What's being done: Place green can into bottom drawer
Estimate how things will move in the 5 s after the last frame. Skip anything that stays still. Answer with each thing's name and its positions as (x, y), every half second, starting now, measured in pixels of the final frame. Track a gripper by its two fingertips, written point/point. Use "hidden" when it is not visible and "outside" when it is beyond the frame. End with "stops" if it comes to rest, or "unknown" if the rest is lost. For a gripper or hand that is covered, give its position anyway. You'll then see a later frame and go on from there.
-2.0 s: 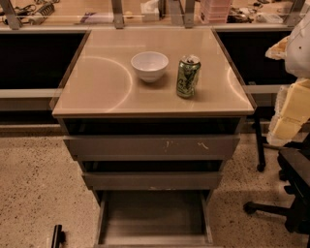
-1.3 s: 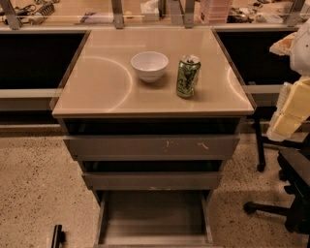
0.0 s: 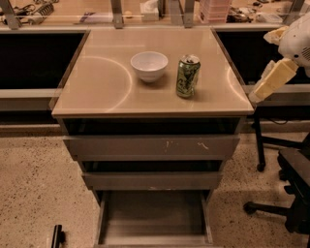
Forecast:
green can: (188, 77) (188, 77) (188, 77) (188, 77) (188, 77) (188, 77) (187, 77) (187, 75) (186, 71) stops
robot gripper: (252, 98)/(264, 37) (244, 93)/(258, 39) (235, 88)/(252, 42) (220, 85)/(236, 46) (204, 83)/(218, 50) (193, 84)/(207, 54) (187, 86)/(197, 60) (185, 85)/(195, 62) (183, 82)/(193, 66) stops

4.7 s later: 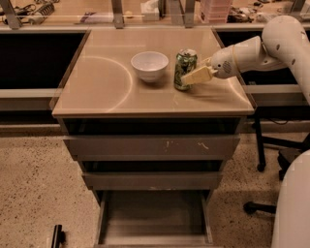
green can: (186, 70) (184, 71) (191, 69) (201, 70) (203, 91) (200, 99) (199, 122) (197, 151) (192, 179) (191, 182) (187, 195)
robot gripper: (183, 80)/(192, 66) (182, 81)/(191, 67) (189, 81)/(197, 66) (197, 85)/(207, 69) (198, 108)/(209, 91) (195, 115)/(206, 97) (193, 138)/(205, 121) (190, 166)/(202, 152) (186, 192)/(198, 180) (184, 195)/(196, 183) (180, 206)/(192, 196)

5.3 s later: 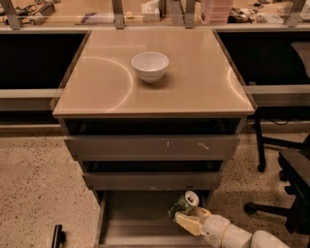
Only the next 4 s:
green can: (184, 206) (179, 215) (178, 218) (177, 218) (180, 216) (180, 217) (181, 219) stops
robot gripper: (177, 217)/(188, 207) (173, 225)/(184, 216) (171, 228)/(182, 219) (171, 227)/(181, 219) (172, 224)/(183, 218) (174, 224)/(184, 219) (175, 226)/(185, 221) stops

